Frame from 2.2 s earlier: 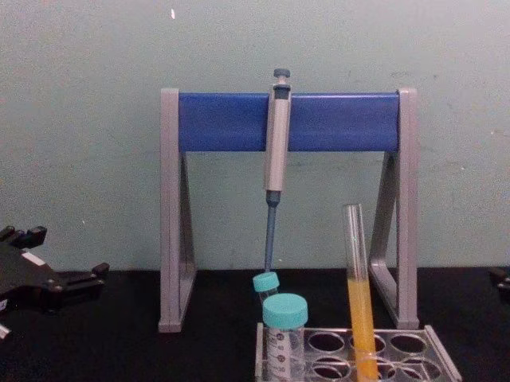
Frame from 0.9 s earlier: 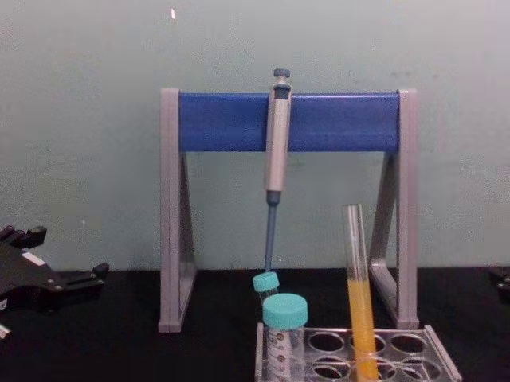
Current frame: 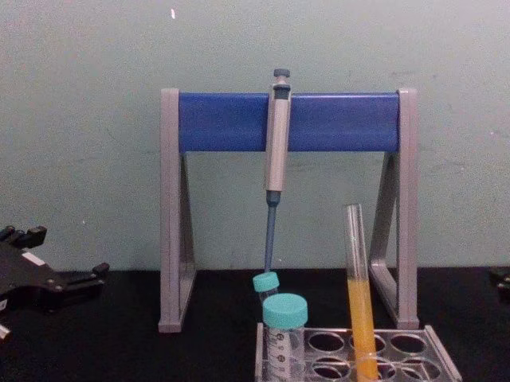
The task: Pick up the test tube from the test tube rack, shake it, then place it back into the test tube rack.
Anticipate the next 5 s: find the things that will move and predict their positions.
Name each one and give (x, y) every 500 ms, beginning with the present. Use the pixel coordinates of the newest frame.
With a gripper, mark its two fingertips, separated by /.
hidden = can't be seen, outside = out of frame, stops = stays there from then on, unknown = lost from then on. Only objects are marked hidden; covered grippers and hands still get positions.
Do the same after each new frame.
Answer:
robot's right gripper: (497, 274)/outside (497, 274)/outside (492, 276)/outside (456, 278)/outside (410, 292)/(460, 267) (359, 306)/(405, 278) (329, 289)/(374, 264) (319, 292)/(365, 267) (321, 291)/(364, 268) (330, 286)/(355, 272) (339, 281)/(350, 275)

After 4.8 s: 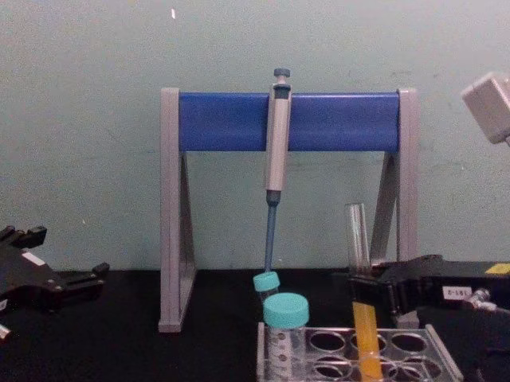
glass test tube with orange liquid: (363, 299) (363, 298) (370, 285) (378, 230) (380, 175) (382, 176) (392, 204) (377, 196) (378, 179) (408, 185) (404, 224)
robot's right gripper: (338, 282)/(350, 275) (339, 279)/(350, 273) (345, 261)/(357, 255) (354, 216)/(366, 209) (354, 143)/(367, 138) (369, 144)/(381, 139) (395, 186)/(406, 180) (338, 166)/(350, 162) (355, 157)/(367, 152) (385, 163)/(397, 158) (376, 199)/(388, 192)

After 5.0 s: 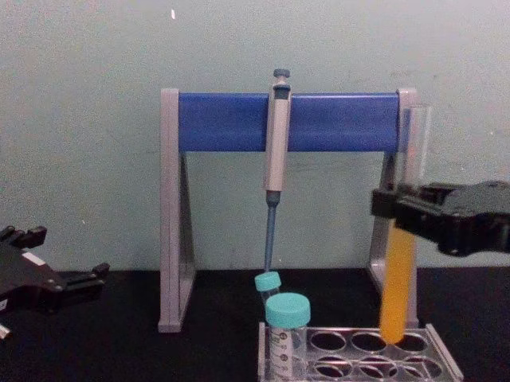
glass test tube with orange liquid: (404, 224) (392, 207) (381, 190) (400, 190) (412, 210) (379, 209) (366, 197) (382, 193) stops
robot's right gripper: (376, 199)/(388, 192) (322, 179)/(334, 174) (352, 165)/(364, 160) (368, 166)/(380, 161) (406, 183)/(419, 177) (339, 191)/(351, 185) (351, 170)/(364, 165) (360, 170)/(372, 165) stops

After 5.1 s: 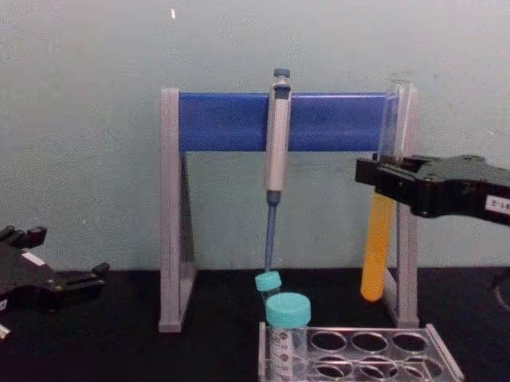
glass test tube with orange liquid: (385, 191) (392, 220) (387, 236) (382, 247) (378, 268) (374, 291) (373, 302) (371, 302) (366, 300) stops
robot's right gripper: (362, 168)/(374, 163) (368, 197)/(380, 191) (363, 213)/(375, 207) (358, 221)/(371, 214) (356, 246)/(369, 239) (352, 269)/(364, 262) (350, 284)/(362, 277) (350, 285)/(363, 278) (336, 292)/(372, 272) (330, 296)/(380, 268) (347, 298)/(397, 270)

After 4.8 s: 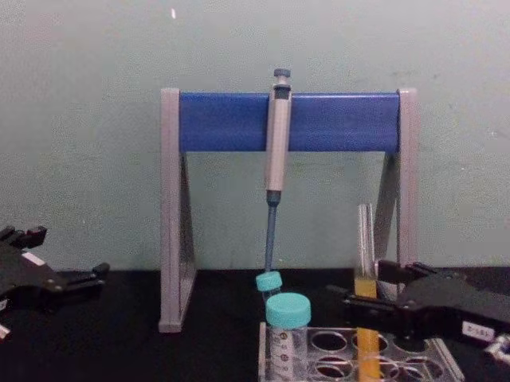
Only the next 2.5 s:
robot's right gripper: (331, 295)/(382, 268) (411, 291)/(467, 261) (480, 316)/outside (471, 359)/outside stops

